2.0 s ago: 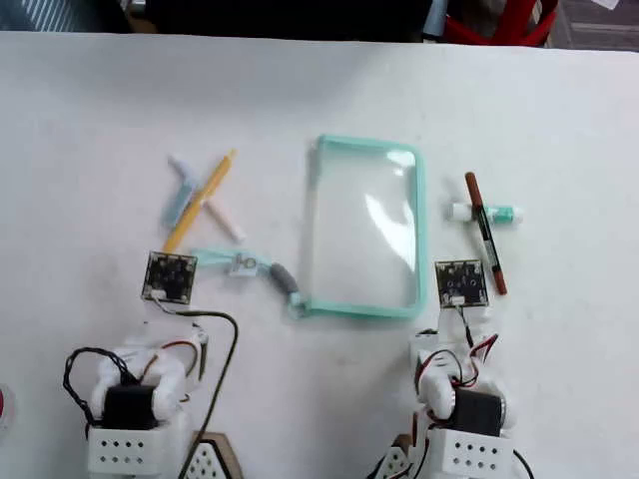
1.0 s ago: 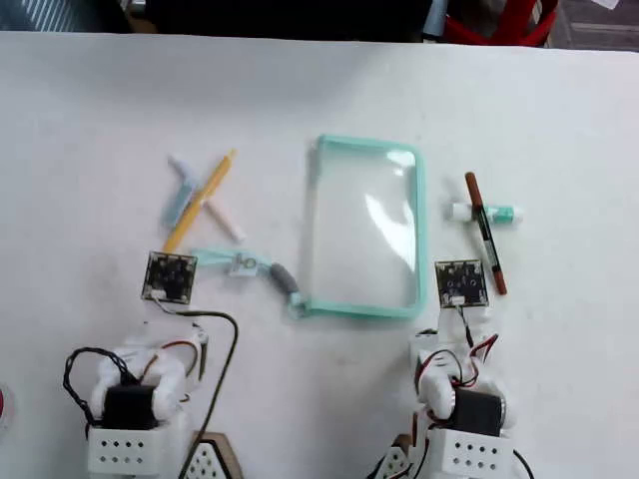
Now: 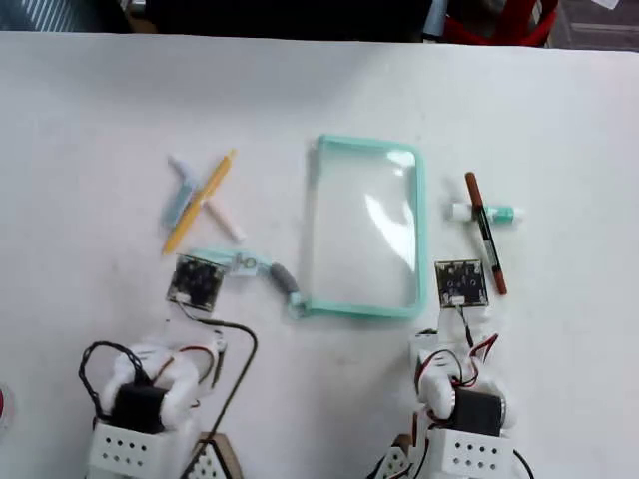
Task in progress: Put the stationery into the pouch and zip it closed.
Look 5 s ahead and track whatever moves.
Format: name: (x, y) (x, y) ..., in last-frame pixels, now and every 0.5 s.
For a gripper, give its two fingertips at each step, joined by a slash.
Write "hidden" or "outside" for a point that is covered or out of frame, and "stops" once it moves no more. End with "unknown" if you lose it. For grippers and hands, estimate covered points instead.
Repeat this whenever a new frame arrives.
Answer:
left gripper: (186, 297)/(202, 302) (205, 287)/(223, 306) (224, 277)/(245, 309) (193, 266)/(216, 293) (149, 254)/(174, 272) (144, 251)/(169, 267) (148, 250)/(172, 267) (148, 250)/(172, 267) (154, 249)/(180, 267) (184, 239)/(221, 263) (215, 229)/(262, 259)
right gripper: (449, 301)/(465, 301) (427, 300)/(443, 295) (404, 298)/(420, 290) (372, 305)/(392, 285) (338, 314)/(362, 281) (326, 311)/(354, 275) (317, 311)/(340, 279) (317, 305)/(335, 280) (324, 293)/(336, 279) (334, 272)/(347, 259) (345, 252)/(359, 238)

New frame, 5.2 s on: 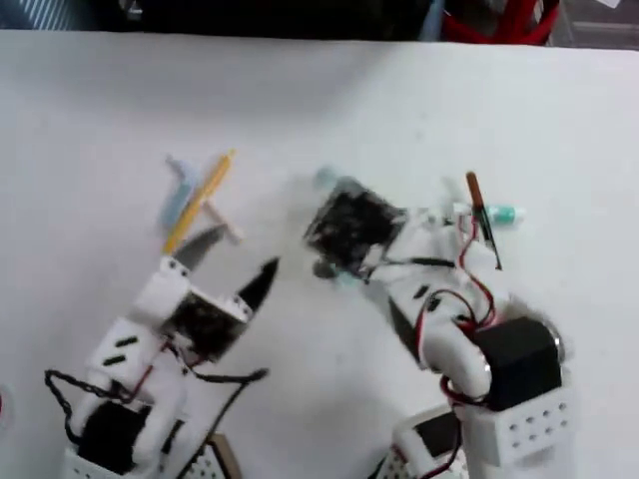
clear pouch with teal trim: (367, 237) (354, 276) (346, 309) (346, 309) (346, 309) (352, 296) (366, 265) (367, 257) (372, 230) (377, 216) (383, 236)
left gripper: (227, 226)/(279, 257) (208, 246)/(249, 280) (158, 259)/(192, 283) (113, 284)/(155, 303) (68, 309)/(118, 322) (34, 328)/(89, 336) (52, 314)/(105, 325) (67, 302)/(119, 316) (77, 297)/(126, 309) (98, 283)/(148, 299) (164, 266)/(217, 305)
right gripper: (349, 243)/(363, 230) (331, 277)/(344, 262) (326, 301)/(337, 283) (306, 333)/(316, 303) (286, 366)/(294, 323) (280, 373)/(289, 316) (304, 337)/(321, 289) (312, 335)/(333, 294) (335, 308)/(359, 267) (351, 279)/(366, 255) (367, 278)/(376, 267)

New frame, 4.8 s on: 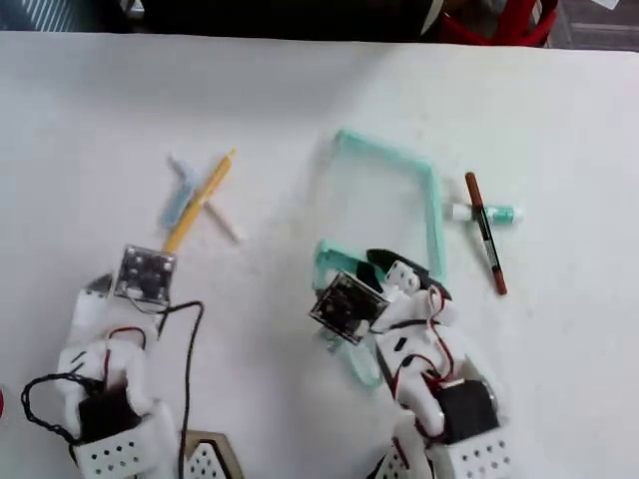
clear pouch with teal trim: (379, 212) (387, 271) (369, 302) (371, 275) (350, 263) (333, 236) (330, 225) (329, 220) (329, 222) (332, 225) (336, 229)
left gripper: (113, 273)/(163, 293) (242, 254)/(300, 322) (290, 247)/(312, 325) (321, 261)/(326, 325) (321, 270)/(323, 303) (296, 247)/(305, 289) (290, 236)/(302, 281) (290, 231)/(302, 277) (292, 234)/(302, 282) (297, 237)/(306, 284) (302, 240)/(312, 284)
right gripper: (358, 263)/(366, 251) (380, 300)/(389, 289) (349, 302)/(356, 288) (343, 302)/(349, 287) (342, 279)/(349, 262) (380, 246)/(433, 205) (349, 264)/(388, 219) (309, 290)/(321, 252) (305, 298)/(312, 284) (336, 258)/(344, 249) (376, 206)/(386, 197)

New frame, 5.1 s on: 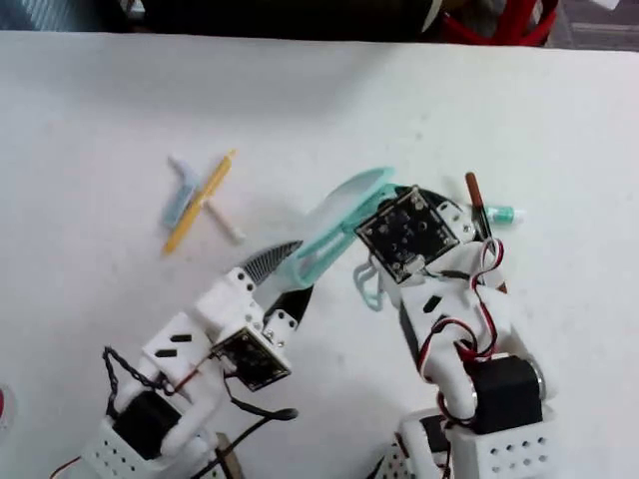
clear pouch with teal trim: (336, 230) (344, 229) (356, 232) (346, 222) (351, 225) (365, 235) (379, 245) (361, 219) (361, 219) (359, 216) (348, 206)
brown and black marker pen: (485, 234) (485, 234) (485, 234) (485, 234) (483, 234) (480, 235) (476, 236) (478, 229) (491, 160) (367, 156) (330, 167)
left gripper: (304, 241)/(313, 284) (310, 243)/(319, 286) (327, 242)/(338, 281) (313, 231)/(336, 249) (311, 229)/(340, 244) (317, 233)/(349, 259) (323, 237)/(358, 273) (316, 237)/(343, 253) (316, 237)/(343, 253) (314, 234)/(341, 251) (305, 224)/(331, 246)
right gripper: (384, 196)/(394, 187) (418, 185)/(439, 173) (448, 196)/(521, 169) (480, 198)/(534, 186) (489, 204)/(530, 199) (482, 212)/(513, 207) (474, 220)/(497, 216) (473, 208)/(485, 205) (483, 156)/(497, 151) (355, 150)/(370, 142) (318, 158)/(333, 150)

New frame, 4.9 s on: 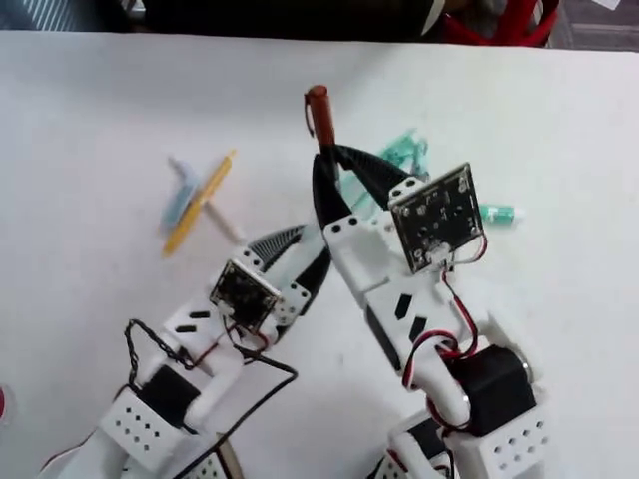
clear pouch with teal trim: (350, 207) (336, 205) (319, 207) (314, 207) (313, 208) (313, 208) (313, 208) (313, 208) (313, 208) (318, 210) (318, 211)
brown and black marker pen: (332, 163) (326, 185) (305, 203) hidden hidden hidden hidden hidden hidden hidden hidden
white and green glue stick: (486, 214) (486, 214) (486, 214) hidden hidden hidden hidden hidden (397, 198) (289, 134) (289, 147)
left gripper: (306, 225)/(330, 243) (301, 220)/(332, 254) (284, 220)/(320, 247) (279, 217)/(320, 230) (278, 217)/(320, 226) (278, 217)/(319, 226) (278, 217)/(319, 226) (278, 217)/(319, 226) (278, 217)/(319, 226) (284, 221)/(323, 252) (286, 222)/(324, 253)
right gripper: (319, 154)/(334, 146) (313, 177)/(329, 169) (320, 183)/(347, 168) (397, 151)/(462, 123) (444, 177)/(492, 155) (469, 216)/(487, 190) (444, 212)/(459, 186) (408, 199)/(426, 173) (371, 185)/(393, 161) (256, 120)/(294, 103) (260, 138)/(295, 123)

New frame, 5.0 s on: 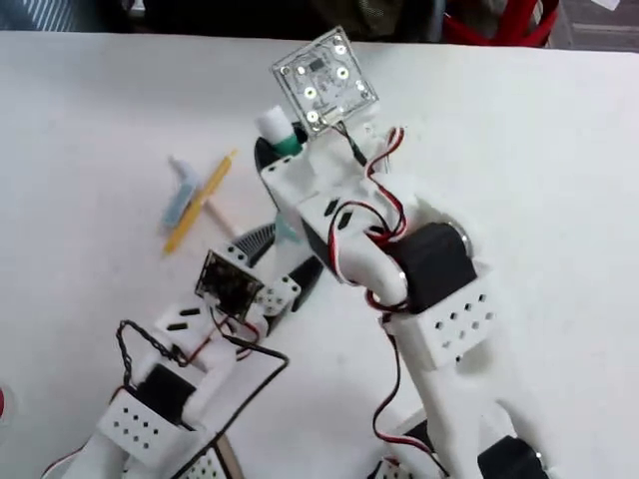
white and green glue stick: (289, 147) (281, 143) (273, 140) (343, 166) (385, 182) hidden hidden hidden hidden (377, 166) (286, 114)
left gripper: (286, 222)/(324, 253) (280, 218)/(319, 249) (274, 215)/(313, 244) (273, 215)/(319, 236) (273, 215)/(323, 232) stops
right gripper: (260, 138)/(295, 123) (251, 133)/(284, 118) (243, 128)/(274, 113) (316, 154)/(346, 138) (397, 188)/(425, 173) (474, 227)/(496, 216) (477, 242)/(499, 226) (461, 235)/(484, 219) (420, 202)/(447, 186) (357, 166)/(391, 148) (265, 117)/(297, 100)

